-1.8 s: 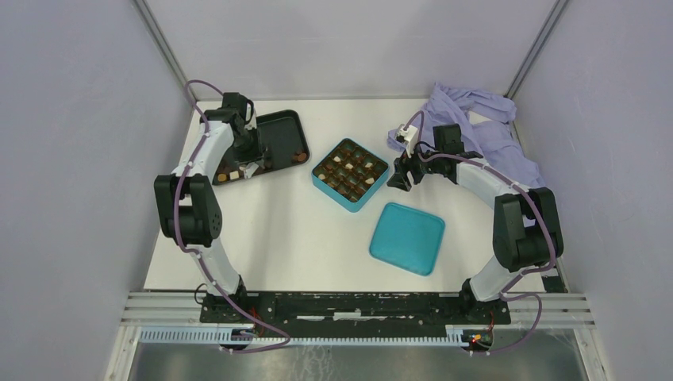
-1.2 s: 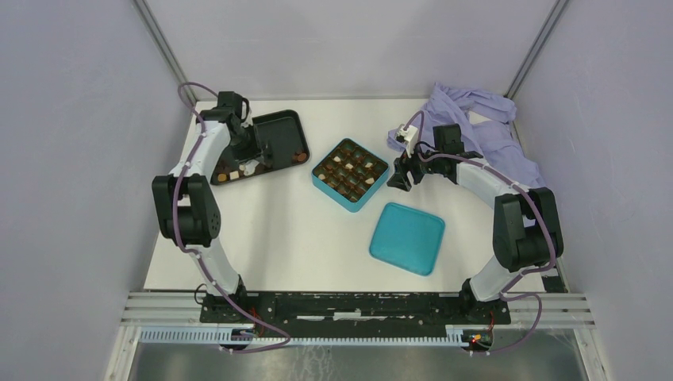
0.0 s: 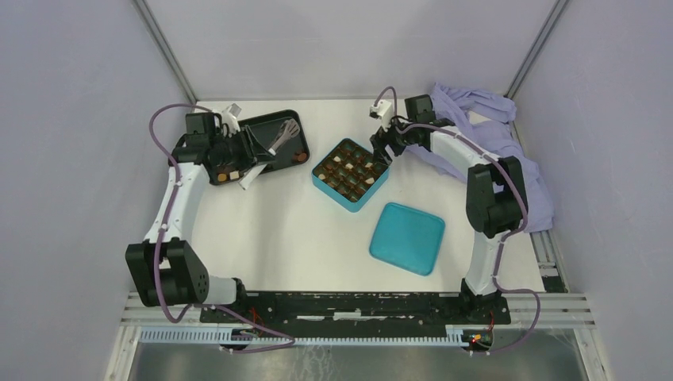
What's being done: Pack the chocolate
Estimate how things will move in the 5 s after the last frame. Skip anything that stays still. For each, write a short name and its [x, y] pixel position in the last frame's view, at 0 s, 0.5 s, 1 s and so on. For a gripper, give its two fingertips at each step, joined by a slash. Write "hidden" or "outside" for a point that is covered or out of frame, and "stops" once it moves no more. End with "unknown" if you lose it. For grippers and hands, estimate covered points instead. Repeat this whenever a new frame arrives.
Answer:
teal chocolate box: [350, 175] [350, 175] [351, 167] [351, 161] [352, 162] [352, 163] [353, 163] [355, 163] [358, 162] [355, 168] [351, 175]
metal tongs: [269, 154] [291, 169] [303, 182] [314, 192] [318, 195] [322, 198] [321, 199] [297, 190] [273, 182] [267, 184] [267, 190]
robot's left gripper: [271, 162]/[276, 159] [292, 177]/[297, 175] [305, 188]/[309, 187] [315, 203]/[320, 202] [317, 208]/[323, 208] [321, 207]/[328, 207] [319, 205]/[327, 205] [310, 188]/[317, 188] [271, 183]/[279, 183] [265, 192]/[273, 191] [261, 195]/[269, 194]
robot's right gripper: [373, 159]/[384, 142] [373, 160]/[377, 155] [376, 152]/[376, 152] [375, 140]/[375, 140] [375, 141]/[375, 141] [375, 143]/[375, 143] [375, 143]/[375, 143] [376, 149]/[376, 148] [378, 140]/[378, 140] [378, 140]/[378, 140] [370, 146]/[370, 146]

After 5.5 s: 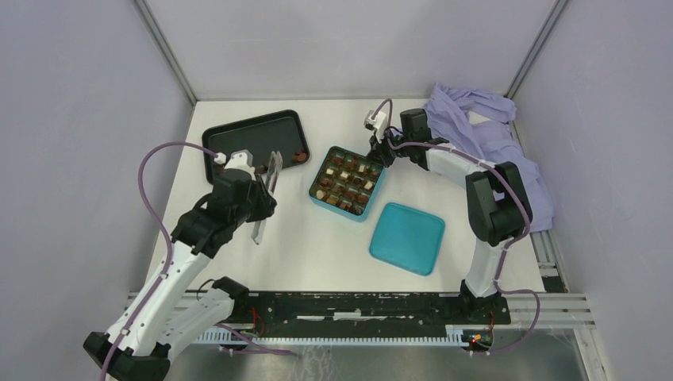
teal square lid: [407, 239] [407, 239] [407, 239] [407, 239] [407, 239] [407, 239] [407, 237] [409, 228] [410, 218] [407, 208] [395, 191]
metal tongs: [267, 197] [272, 211] [260, 223] [258, 223] stops
robot's left gripper: [267, 202]/[274, 201] [274, 216]/[280, 214] [258, 226]/[264, 222] [254, 236]/[268, 219] [256, 221]/[277, 199] [304, 188]/[325, 182] [315, 183]/[333, 181] [333, 185]/[347, 189] [370, 201]/[385, 214] [389, 205]/[390, 205] [383, 181]/[384, 180]
robot's right gripper: [366, 157]/[366, 157] [361, 155]/[373, 137] [376, 160]/[390, 140] [383, 174]/[397, 154] [398, 215]/[402, 190] [404, 207]/[405, 197] [406, 206]/[406, 206] [417, 193]/[417, 193] [409, 182]/[409, 182] [404, 173]/[404, 173] [402, 165]/[405, 130]

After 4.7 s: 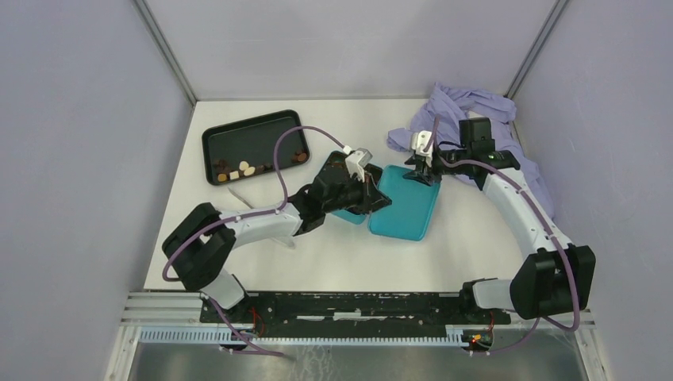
teal chocolate box: [346, 186] [346, 186] [346, 186] [346, 186] [346, 186] [346, 186] [346, 186] [346, 186] [367, 187] [372, 187] [372, 187]
teal square lid: [405, 203] [387, 180] [378, 165] [383, 162] [390, 159] [399, 155] [400, 168] [400, 179] [396, 170] [377, 172] [369, 178]
robot's left gripper: [389, 199]/[390, 199] [373, 164]/[374, 163] [364, 168]/[364, 167] [371, 161]/[371, 160] [368, 164]/[371, 139] [306, 148]/[333, 141] [286, 171]/[287, 170] [308, 189]/[308, 189] [342, 205]/[342, 205] [312, 186]/[330, 182] [317, 191]/[333, 185]
robot's right gripper: [402, 176]/[404, 163] [403, 170]/[403, 132] [395, 188]/[395, 153] [392, 169]/[393, 159] [389, 165]/[390, 162] [409, 160]/[411, 157] [413, 172]/[414, 171] [409, 179]/[409, 179] [406, 170]/[406, 171] [385, 162]/[386, 162] [375, 177]/[376, 178]

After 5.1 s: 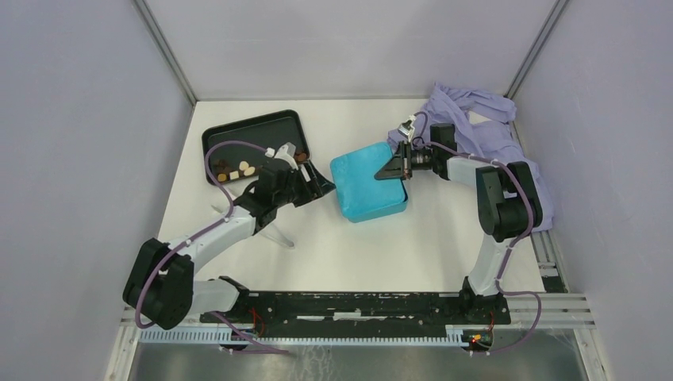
teal square lid: [368, 180] [372, 182] [372, 181] [373, 182] [373, 184] [372, 185] [373, 185] [375, 184] [377, 184] stops
robot's left gripper: [318, 192]/[334, 186] [329, 199]/[345, 192] [335, 195]/[351, 189] [337, 191]/[353, 186] [340, 188]/[358, 185] [339, 188]/[359, 187] [341, 188]/[360, 187] [344, 188]/[363, 187] stops
robot's right gripper: [376, 176]/[376, 177] [380, 172]/[382, 175] [391, 161]/[398, 163] [415, 173]/[420, 170] [402, 186]/[405, 184] [415, 182]/[420, 177] [393, 221]/[389, 194] [381, 211]/[377, 192] [387, 210]/[385, 196] [388, 193]/[389, 183] [402, 186]/[403, 183]

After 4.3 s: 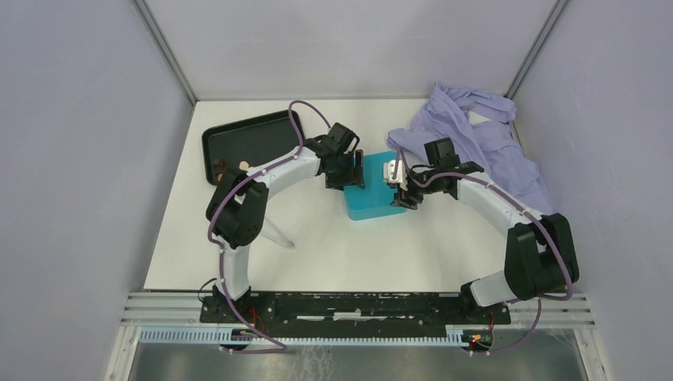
teal chocolate box: [377, 186] [380, 186] [383, 185] [385, 185] [387, 185] [389, 185] [392, 186] stops
teal square lid: [377, 184] [380, 184] [383, 183] [385, 183] [387, 183] [389, 183] [392, 183] [394, 185] [392, 187] [396, 185] [395, 181]
robot's left gripper: [345, 188]/[364, 187] [347, 189]/[366, 187] [351, 189]/[370, 187] [354, 190]/[371, 187] [356, 190]/[373, 187] [357, 190]/[373, 186] [360, 193]/[375, 189] [366, 199]/[381, 195] [346, 150]/[353, 147] [359, 182]/[366, 181] [341, 206]/[350, 204]
robot's right gripper: [390, 204]/[389, 188] [399, 190]/[401, 187] [400, 176]/[402, 172] [398, 156]/[398, 156] [398, 156]/[398, 155] [408, 156]/[408, 156] [398, 158]/[398, 157] [403, 149]/[405, 146] [423, 219]/[423, 218] [427, 208]/[428, 207] [431, 181]/[433, 179]

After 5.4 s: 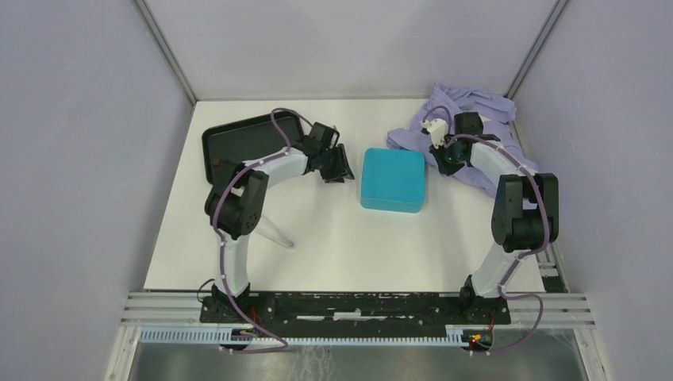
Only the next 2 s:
teal chocolate box: [393, 181] [387, 187] [384, 193] stops
teal square lid: [393, 178] [387, 186] [384, 192] stops
robot's left gripper: [346, 181]/[354, 178] [356, 217]/[365, 216] [326, 193]/[344, 192] [267, 123]/[296, 117] [270, 125]/[298, 120]
robot's right gripper: [439, 171]/[441, 170] [414, 174]/[415, 173] [430, 138]/[441, 123] [451, 91]/[487, 69] [461, 100]/[500, 89]

